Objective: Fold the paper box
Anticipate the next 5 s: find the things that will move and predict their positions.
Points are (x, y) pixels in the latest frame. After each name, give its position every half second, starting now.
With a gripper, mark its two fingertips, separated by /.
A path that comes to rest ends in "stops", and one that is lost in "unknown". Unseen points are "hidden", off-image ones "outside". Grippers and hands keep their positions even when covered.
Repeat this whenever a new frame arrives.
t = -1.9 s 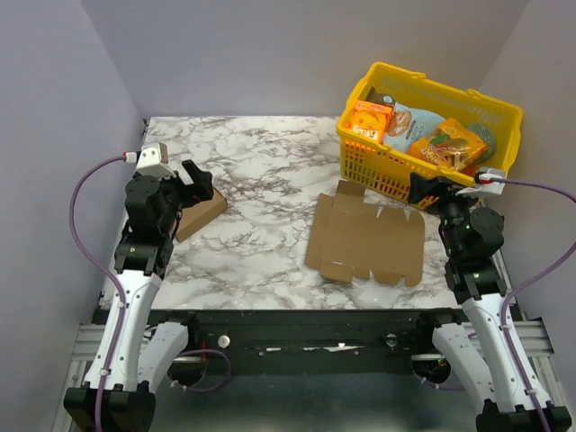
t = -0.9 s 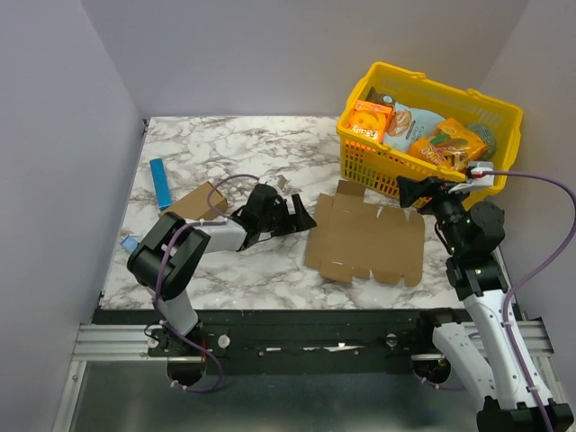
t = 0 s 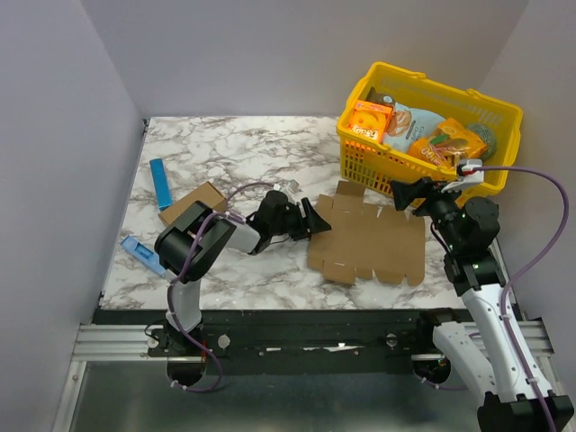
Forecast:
brown cardboard box blank with flaps: (367, 239) (374, 240) (333, 243) (312, 250) (309, 256) (309, 257) (307, 257) (307, 250) (307, 241) stops
robot's left gripper: (318, 231)/(330, 227) (327, 228)/(327, 228) (306, 194)/(306, 194) (287, 215)/(287, 215) (287, 216)/(287, 216) (287, 217)/(287, 217) (284, 211)/(286, 214) (239, 170)/(263, 185) (236, 213)/(259, 215) (237, 207)/(259, 209) (257, 204)/(259, 204)
robot's right gripper: (393, 181)/(419, 180) (390, 178)/(416, 176) (361, 165)/(373, 148) (335, 180)/(340, 153) (317, 199)/(320, 173) (311, 200)/(312, 186) (312, 198)/(312, 197) (322, 201)/(322, 201) (333, 199)/(333, 199) stops

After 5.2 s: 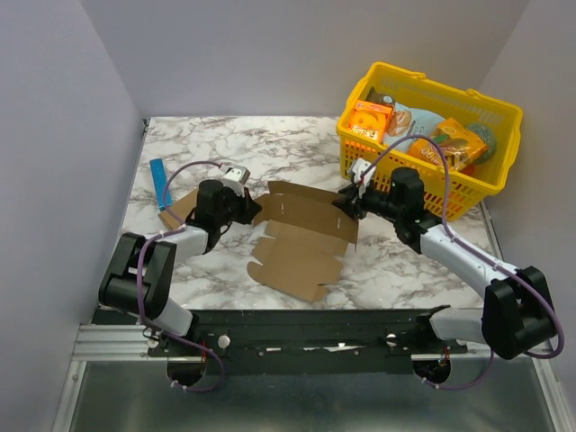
brown cardboard box blank with flaps: (302, 239) (329, 242) (328, 254) (322, 253) (316, 253) (316, 253) (322, 256) (337, 257) (336, 240) (337, 231) (337, 232)
robot's left gripper: (261, 206)/(261, 206) (279, 212)/(279, 212) (282, 219)/(282, 219) (277, 217)/(277, 217) (274, 215)/(274, 215) (273, 216)/(273, 216) (270, 214)/(277, 219) (262, 210)/(284, 223) (273, 208)/(296, 220) (290, 226)/(310, 231) (297, 223)/(313, 224)
robot's right gripper: (332, 201)/(338, 192) (341, 160)/(359, 151) (342, 181)/(353, 190) (342, 191)/(349, 208) (338, 206)/(343, 225) (338, 210)/(341, 225) (339, 214)/(340, 219) (340, 217)/(340, 217) (340, 201)/(340, 201) (346, 198)/(346, 198) (347, 201)/(347, 201)

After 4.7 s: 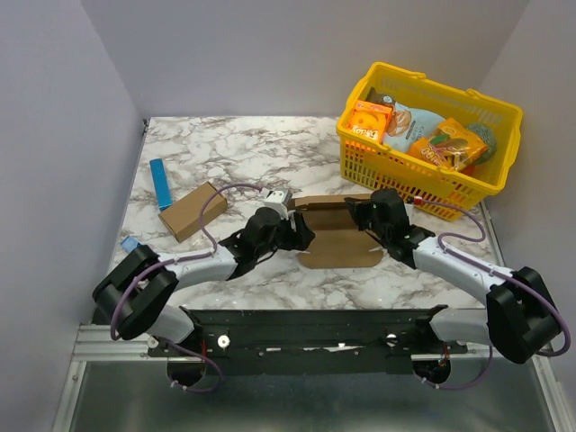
robot's left gripper: (295, 230)/(314, 233) (294, 220)/(309, 220) (295, 220)/(309, 221) (308, 217)/(319, 218) (304, 214)/(321, 218) (290, 211)/(311, 219) (294, 196)/(318, 201) (294, 204)/(316, 206) (298, 209)/(317, 210) (287, 207)/(309, 207) (297, 196)/(318, 196)

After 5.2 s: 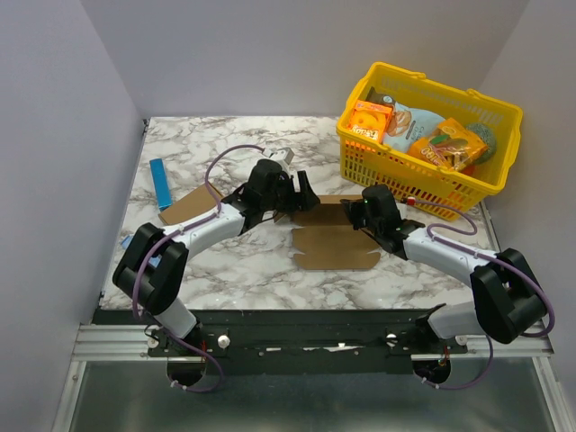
robot's left gripper: (298, 201)/(319, 200) (304, 204)/(323, 203) (309, 204)/(324, 202) (314, 202)/(321, 201) (296, 208)/(313, 205) (293, 216)/(305, 215) (304, 219)/(308, 219) (311, 218)/(316, 218) (299, 217)/(317, 219) (253, 194)/(276, 195) (259, 198)/(278, 198)

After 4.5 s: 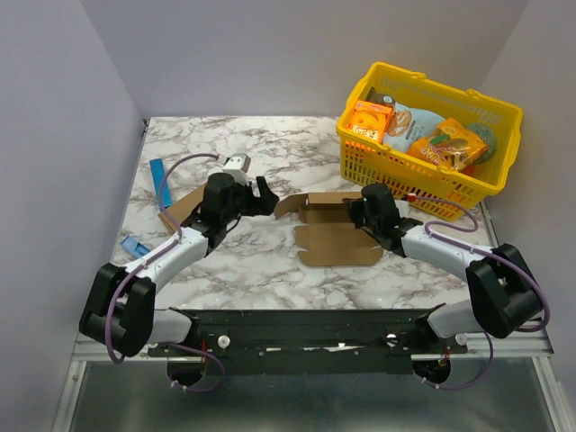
robot's left gripper: (256, 196)/(279, 198) (258, 196)/(278, 196) (273, 203)/(291, 208) (287, 210)/(301, 217) (294, 213)/(308, 221) (297, 214)/(311, 224) (301, 214)/(315, 224) (302, 206)/(316, 215) (306, 207)/(316, 212) (304, 205)/(308, 207) (297, 202)/(314, 209)

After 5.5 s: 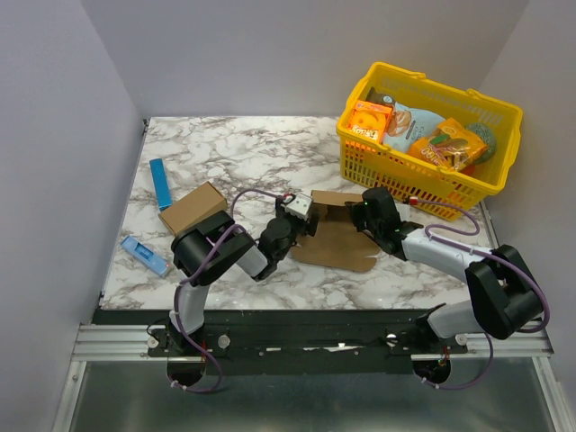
brown cardboard box blank with flaps: (337, 232) (337, 232) (339, 233) (342, 234) (345, 242) (346, 244) stops
robot's left gripper: (295, 198)/(317, 208) (311, 194)/(324, 201) (312, 196)/(322, 201) (310, 205)/(317, 208) (314, 211)/(318, 213) (315, 214)/(318, 215) (305, 216)/(325, 227) (305, 215)/(321, 221) (313, 215)/(318, 217) (310, 216)/(313, 217) (303, 218)/(316, 223)
robot's right gripper: (348, 205)/(348, 205) (348, 205)/(348, 205) (348, 205)/(348, 205) (347, 205)/(352, 221) (348, 201)/(354, 219) (348, 207)/(351, 215) stops

